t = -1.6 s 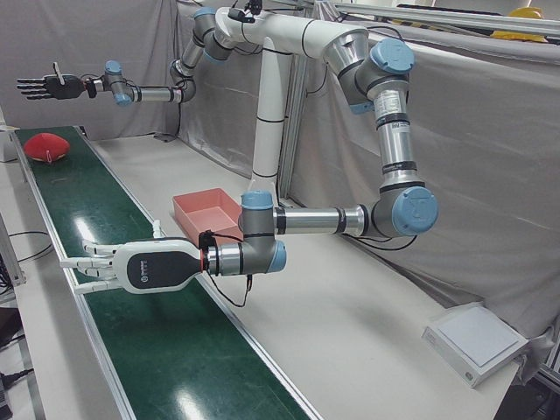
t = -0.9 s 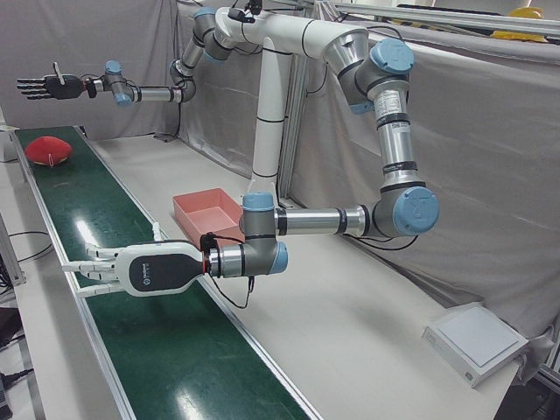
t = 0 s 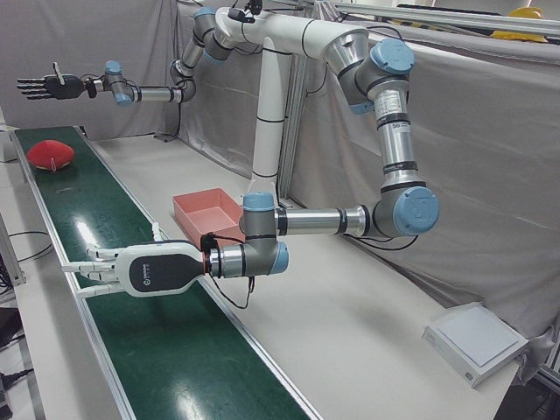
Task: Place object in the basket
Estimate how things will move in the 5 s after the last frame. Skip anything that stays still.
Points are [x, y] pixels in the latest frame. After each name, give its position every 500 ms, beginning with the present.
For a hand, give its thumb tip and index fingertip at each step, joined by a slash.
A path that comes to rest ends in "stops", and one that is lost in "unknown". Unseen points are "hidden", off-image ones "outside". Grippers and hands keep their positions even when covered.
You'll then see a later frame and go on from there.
red plush toy: [51, 155] [52, 157] [54, 160] [55, 162] [57, 165] [58, 168] [60, 171] [61, 174] [63, 177] [65, 180] [67, 183]

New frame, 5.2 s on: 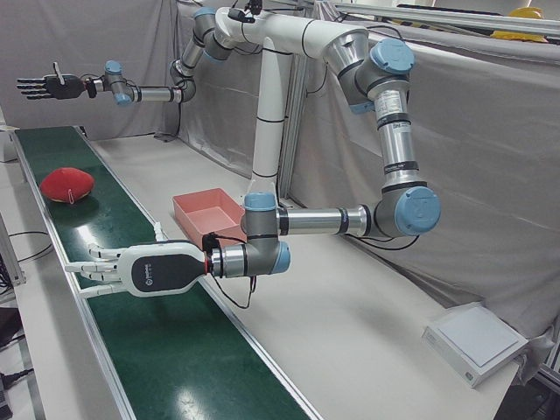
red plush toy: [67, 185] [69, 189] [71, 192] [73, 196] [75, 199] [77, 203] [79, 207] [81, 211] [83, 215] [86, 220] [88, 224]
right robot hand: [157, 223]/[89, 247] [157, 223]/[89, 247] [157, 224]/[89, 248] [157, 224]/[88, 250] [158, 225]/[87, 251] [159, 226]/[85, 253] [159, 227]/[86, 253] [158, 223]/[86, 246] [155, 216]/[85, 235] [151, 213]/[82, 227] [145, 214]/[78, 226]

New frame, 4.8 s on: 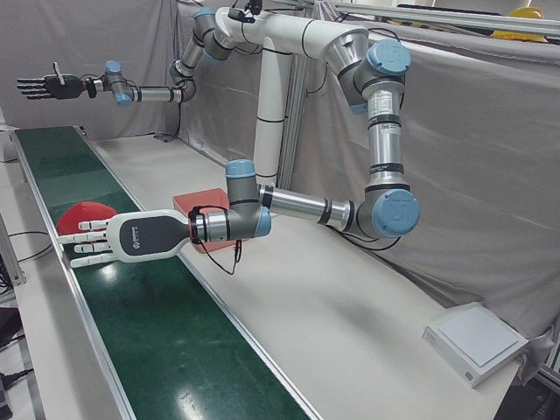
red plush toy: [87, 222] [90, 227] [92, 232] [95, 237] [100, 242] [105, 245] hidden hidden hidden hidden hidden
right robot hand: [146, 213]/[79, 226] [142, 215]/[78, 227] [137, 215]/[73, 227] [130, 215]/[65, 225] [127, 222]/[62, 233] [125, 228]/[62, 238] [127, 214]/[72, 217] [129, 201]/[81, 195] [156, 194]/[119, 188] [186, 187]/[159, 182] [201, 183]/[178, 179]

